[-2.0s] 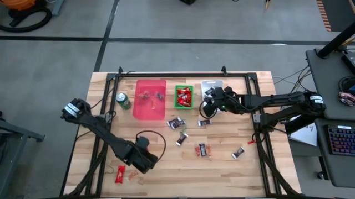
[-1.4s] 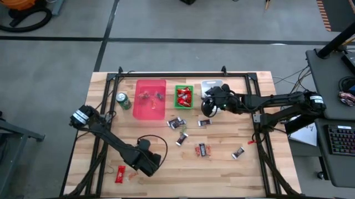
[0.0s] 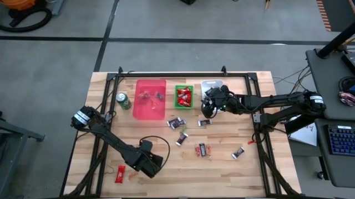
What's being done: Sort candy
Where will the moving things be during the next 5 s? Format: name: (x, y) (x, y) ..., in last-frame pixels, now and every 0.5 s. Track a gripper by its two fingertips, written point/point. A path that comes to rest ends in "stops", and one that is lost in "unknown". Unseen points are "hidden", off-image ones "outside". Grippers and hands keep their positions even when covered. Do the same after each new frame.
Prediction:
red wrapped candy bar: hidden hidden hidden (163, 146) (169, 132) (179, 108) (186, 94) (187, 96) (186, 97) (185, 99) (184, 99)
robot's left gripper: (143, 155)/(153, 158) (143, 153)/(152, 156) (149, 154)/(151, 155) (157, 150)/(158, 151) (171, 134)/(172, 136) (180, 115)/(181, 117) (184, 98)/(184, 99) (184, 94)/(184, 96) (181, 93)/(182, 99) (186, 104)/(186, 110) (184, 124)/(184, 131)
robot's right gripper: (202, 100)/(206, 95) (202, 100)/(206, 95) (201, 102)/(205, 97) (199, 110)/(203, 104) (197, 120)/(199, 114) (198, 129)/(199, 122) (199, 135)/(200, 128) (198, 137)/(199, 129) (198, 136)/(200, 129) (206, 131)/(210, 126) (205, 129)/(208, 125)

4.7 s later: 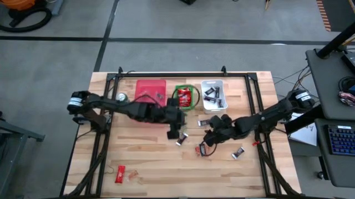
brown and silver chocolate bar: (205, 122) (205, 122) (205, 122) (203, 126) (202, 130) (201, 133) (201, 133) (200, 132) (200, 132) stops
robot's left gripper: (187, 116)/(187, 122) (179, 127)/(179, 134) (170, 127)/(171, 134) (171, 128)/(173, 134) (183, 136)/(184, 140) (191, 134)/(191, 134) stops
robot's right gripper: (205, 131)/(209, 126) (205, 125)/(207, 123) (203, 123)/(203, 123) (204, 126)/(204, 126) (200, 135)/(200, 135) (209, 134)/(209, 134) (210, 131)/(210, 131) (207, 131)/(210, 129) (200, 133)/(205, 129) (197, 131)/(199, 130) (198, 130)/(198, 129)

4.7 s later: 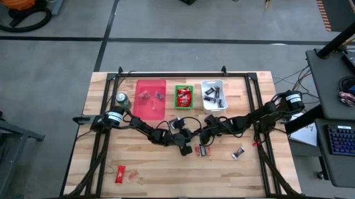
robot's left gripper: (195, 134)/(195, 134) (192, 134)/(192, 134) (182, 126)/(182, 126) (179, 126)/(179, 126) (174, 127)/(174, 127) (157, 148)/(157, 148) (135, 175)/(135, 175) (135, 172)/(137, 176) (132, 175)/(135, 179) (137, 171)/(139, 174) (141, 171)/(141, 171)
robot's right gripper: (198, 131)/(198, 130) (197, 128)/(197, 128) (212, 101)/(213, 101) (220, 88)/(222, 86) (214, 91)/(218, 88) (204, 102)/(207, 98) (200, 101)/(203, 98) (198, 101)/(201, 97) (198, 102)/(200, 97) (197, 104)/(199, 100) (196, 107)/(199, 102)

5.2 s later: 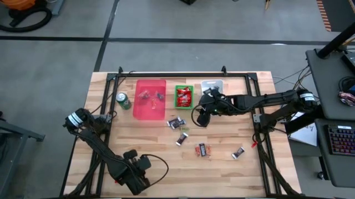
robot's left gripper: (144, 169)/(144, 169) (152, 145)/(152, 145) (147, 105)/(147, 105) (146, 95)/(146, 95) (148, 95)/(152, 99) (171, 122)/(172, 129) (184, 140)/(185, 146) (181, 136)/(183, 141) (177, 136)/(180, 141) (178, 138)/(180, 143) (177, 140)/(179, 145)
robot's right gripper: (196, 109)/(199, 105) (199, 122)/(200, 117) (201, 136)/(202, 130) (201, 136)/(203, 131) (201, 136)/(203, 132) (201, 143)/(202, 137) (198, 146)/(199, 140) stops

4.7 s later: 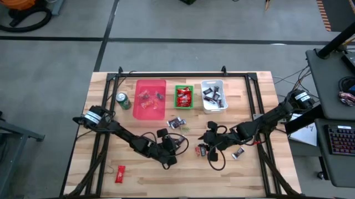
brown and silver chocolate bar: (180, 140) (181, 140) (181, 141) (185, 141) (190, 141) (193, 131) (198, 115) (204, 100) (208, 92) hidden hidden
robot's left gripper: (178, 140)/(180, 146) (177, 140)/(179, 145) (178, 143)/(178, 143) (183, 141)/(183, 141) (187, 140)/(187, 140) (187, 140)/(187, 141) (181, 135)/(182, 140) (175, 130)/(177, 135) (171, 130)/(173, 135) (175, 131)/(177, 136) (184, 127)/(186, 132)
robot's right gripper: (198, 146)/(198, 140) (198, 145)/(198, 140) (197, 145)/(197, 140) (191, 144)/(192, 138) (190, 144)/(191, 137) (190, 141)/(190, 140) (195, 125)/(196, 125) (213, 90)/(213, 90) (212, 91)/(215, 88) (199, 92)/(201, 88) (197, 117)/(198, 112)

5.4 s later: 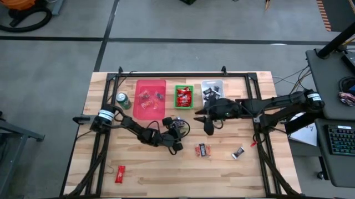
green candy in clear wrapper: (184, 129) (184, 129) (180, 128) (168, 122) hidden hidden (154, 99) stops
robot's left gripper: (183, 127)/(185, 132) (183, 130)/(183, 130) (182, 129)/(182, 129) (161, 107)/(161, 107) (149, 91)/(150, 92) (151, 101)/(154, 105) (162, 118)/(163, 122) stops
robot's right gripper: (195, 118)/(195, 114) (191, 106)/(191, 103) (203, 108)/(203, 108) (205, 120)/(205, 120) (202, 121)/(202, 121) (207, 136)/(208, 136) (224, 146)/(224, 145) (216, 151)/(217, 151) (213, 154)/(213, 154) (210, 153)/(210, 153) (209, 152)/(209, 152)

